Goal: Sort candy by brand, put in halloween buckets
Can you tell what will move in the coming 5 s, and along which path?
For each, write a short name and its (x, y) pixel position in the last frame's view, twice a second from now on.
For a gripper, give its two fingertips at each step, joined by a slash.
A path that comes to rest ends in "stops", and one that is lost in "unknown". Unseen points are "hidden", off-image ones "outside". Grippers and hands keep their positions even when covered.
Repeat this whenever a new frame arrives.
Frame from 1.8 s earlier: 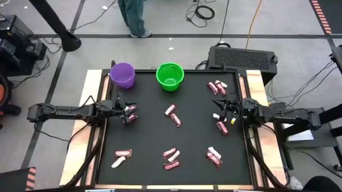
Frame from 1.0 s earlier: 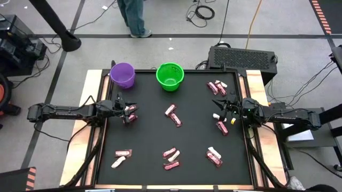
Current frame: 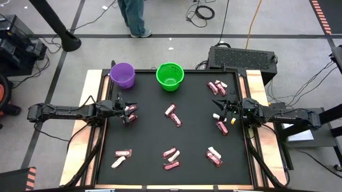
left gripper: (137, 103)/(137, 108) (137, 103)/(137, 108) (137, 103)/(138, 108) (137, 103)/(138, 108) (144, 106)/(144, 111) (150, 109)/(150, 114) (156, 112)/(156, 117) (164, 113)/(164, 119) (167, 113)/(167, 119) (167, 111)/(167, 117) (167, 109)/(167, 116)
right gripper: (212, 100)/(213, 101) (212, 100)/(213, 101) (212, 99)/(212, 100) (212, 99)/(212, 100) (205, 107)/(205, 108) (199, 114)/(199, 115) (192, 121)/(192, 123) (183, 126)/(183, 128) (179, 127)/(179, 130) stops

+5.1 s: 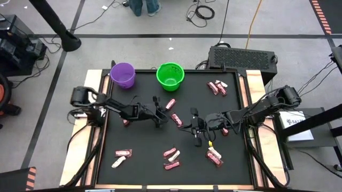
left gripper: (167, 109)/(167, 115) (170, 99)/(169, 105) (171, 101)/(170, 108) (173, 104)/(171, 111) stops

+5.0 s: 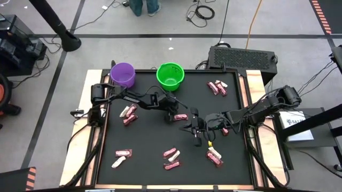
left gripper: (172, 105)/(171, 108) (155, 98)/(155, 102) (140, 90)/(140, 94) (129, 77)/(131, 80) (126, 72)/(130, 78) (140, 97)/(139, 104) (136, 110)/(134, 117) (136, 113)/(133, 120) (135, 115)/(132, 122) (133, 116)/(131, 123) (131, 117)/(130, 123)
right gripper: (178, 127)/(178, 130) (177, 127)/(177, 129) (175, 127)/(175, 129) (173, 124)/(173, 126) stops

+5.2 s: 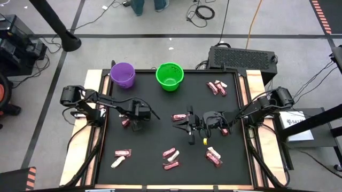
red wrapped candy bar: (128, 121) (127, 119) (129, 105) (125, 80) (127, 77) hidden (128, 76) stops
left gripper: (131, 118)/(130, 123) (130, 116)/(129, 120) (131, 102)/(131, 105) (125, 77)/(127, 80) (125, 73)/(129, 78) (134, 86)/(136, 93) (147, 127)/(144, 133) (154, 150)/(149, 155) (159, 155)/(153, 161) (166, 151)/(162, 157) (168, 151)/(165, 156)

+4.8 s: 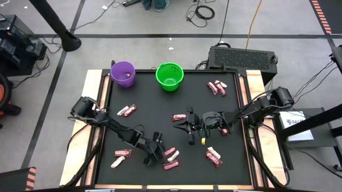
red wrapped candy bar: (169, 153) (169, 148) (159, 121) (130, 76) (127, 76) hidden (126, 77) stops
left gripper: (167, 151)/(164, 157) (168, 148)/(166, 151) (158, 121)/(157, 124) (129, 76)/(131, 79) (126, 74)/(129, 78) (125, 73)/(129, 78) (139, 92)/(140, 97) (150, 121)/(148, 127) (152, 128)/(150, 134) (154, 132)/(151, 137) (154, 131)/(151, 137)
right gripper: (173, 125)/(173, 126) (173, 125)/(173, 127) (173, 124)/(173, 126) (173, 120)/(173, 122) (174, 118)/(174, 120) (178, 113)/(178, 115) (189, 107)/(189, 109) (198, 120)/(197, 123) (201, 105)/(201, 110) (206, 93)/(206, 98) (211, 87)/(209, 92)

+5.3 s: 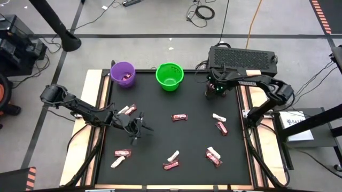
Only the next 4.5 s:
red wrapped candy bar: (213, 88) (212, 88) hidden hidden hidden (178, 124) (178, 130) (177, 136) (176, 137) (174, 137)
left gripper: (154, 130)/(151, 136) (154, 130)/(151, 135) (154, 129)/(151, 134) (160, 127)/(157, 133) (165, 126)/(164, 131) (171, 124)/(170, 129) (173, 124)/(171, 129) (174, 124)/(172, 129) (172, 127)/(170, 131) (171, 130)/(168, 133)
right gripper: (212, 86)/(209, 92) (212, 87)/(210, 90) (207, 94)/(206, 98) (199, 106)/(198, 109) (191, 118)/(189, 120) (182, 129)/(181, 132) (182, 134)/(180, 137) (181, 140)/(180, 143) stops

